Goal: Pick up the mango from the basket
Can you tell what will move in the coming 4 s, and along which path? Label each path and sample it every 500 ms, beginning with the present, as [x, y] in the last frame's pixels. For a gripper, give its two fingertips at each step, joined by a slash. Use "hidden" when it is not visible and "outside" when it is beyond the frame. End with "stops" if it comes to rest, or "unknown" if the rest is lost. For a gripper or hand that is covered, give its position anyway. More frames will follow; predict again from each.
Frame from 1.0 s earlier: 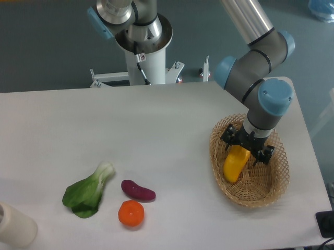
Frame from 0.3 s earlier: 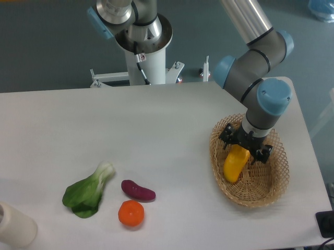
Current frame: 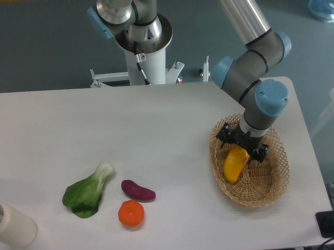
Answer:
yellow mango: [236, 163] [234, 163] [233, 163] [240, 164] [234, 162] [217, 159] [216, 159] [213, 158] [212, 158]
gripper: [248, 161]/[223, 146] [245, 160]/[221, 146] [242, 159]/[228, 151] [251, 160]/[238, 154] [241, 159]/[225, 154] [223, 156]/[206, 151] [223, 156]/[206, 151] [221, 155]/[204, 150] [220, 155]/[204, 150]

